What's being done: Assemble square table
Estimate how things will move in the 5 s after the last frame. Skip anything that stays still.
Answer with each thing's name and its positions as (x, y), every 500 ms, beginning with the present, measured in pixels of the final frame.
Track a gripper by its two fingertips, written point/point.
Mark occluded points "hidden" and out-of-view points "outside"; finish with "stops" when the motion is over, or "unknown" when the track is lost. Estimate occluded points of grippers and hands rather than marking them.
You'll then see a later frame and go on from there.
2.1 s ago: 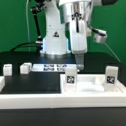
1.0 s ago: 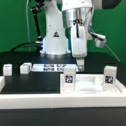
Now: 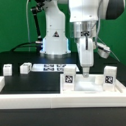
white square tabletop: (90, 85) (90, 85) (90, 85) (90, 85) (86, 85) (75, 84) (73, 83) (74, 83) (74, 81) (76, 80) (77, 78)
gripper: (85, 71)/(86, 76) (83, 75)/(85, 81) (81, 78)/(83, 83) (82, 80)/(82, 81) (82, 80)/(82, 81) (68, 79)/(68, 80) (62, 79)/(63, 80) (58, 79)/(59, 79) (55, 79)/(56, 80) stops

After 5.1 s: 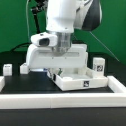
white square tabletop: (77, 78) (70, 76) (66, 76) (67, 77) (70, 78) (74, 80) (81, 82) (81, 82) (86, 83) (90, 83) (89, 84)
gripper: (55, 80)/(56, 80) (54, 80)/(55, 80) (59, 82)/(60, 82) (59, 83)/(59, 82) (71, 86)/(71, 85) (73, 88)/(73, 87) (83, 90)/(83, 90) (80, 91)/(79, 90) (90, 93)/(90, 92) (91, 94)/(90, 92) (86, 90)/(84, 80)

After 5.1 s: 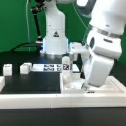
gripper: (83, 87)/(81, 76) (62, 66)/(63, 58) (53, 70)/(62, 64) (31, 73)/(47, 69) (28, 69)/(46, 67) (11, 64)/(30, 62) (11, 64)/(30, 63) (13, 62)/(32, 63) (14, 62)/(32, 63) (16, 63)/(34, 63) (16, 65)/(34, 64)

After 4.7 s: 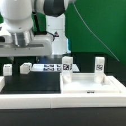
white table leg: (26, 68) (26, 68) (26, 68) (26, 68) (26, 68) (26, 68) (28, 67) (30, 65) (34, 60) (34, 59) (34, 58)
gripper: (16, 63)/(34, 63) (17, 65)/(34, 64) (16, 67)/(33, 65) (17, 68)/(34, 67) (19, 69)/(35, 69) (19, 70)/(35, 70) (23, 70)/(30, 70) (26, 66)/(33, 66) (29, 61)/(37, 60) (29, 61)/(38, 61) (29, 57)/(38, 56)

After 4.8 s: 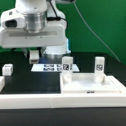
white table leg: (34, 57) (34, 58) (37, 59) (43, 59) (42, 59) (49, 59) (61, 61) (86, 61) (95, 64) (100, 64) (105, 65)
gripper: (30, 56)/(39, 55) (30, 56)/(38, 56) (27, 55)/(36, 56) (40, 54)/(50, 54) (36, 53)/(46, 54) (46, 52)/(56, 52) (57, 54)/(67, 54) (81, 54)/(92, 54) (87, 57)/(98, 57) (96, 58)/(107, 57) (100, 56)/(110, 56)

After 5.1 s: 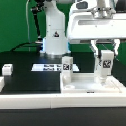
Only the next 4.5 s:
white table leg: (106, 65) (109, 66) (111, 69) (111, 72) (111, 74) (110, 74) (109, 74) stops
gripper: (101, 57)/(112, 56) (104, 58)/(114, 58) (106, 62)/(116, 61) (107, 63)/(117, 63) (107, 67)/(117, 67) (105, 68)/(117, 68) (100, 68)/(121, 68) (99, 66)/(121, 65) (100, 65)/(122, 64) (98, 69)/(120, 67)

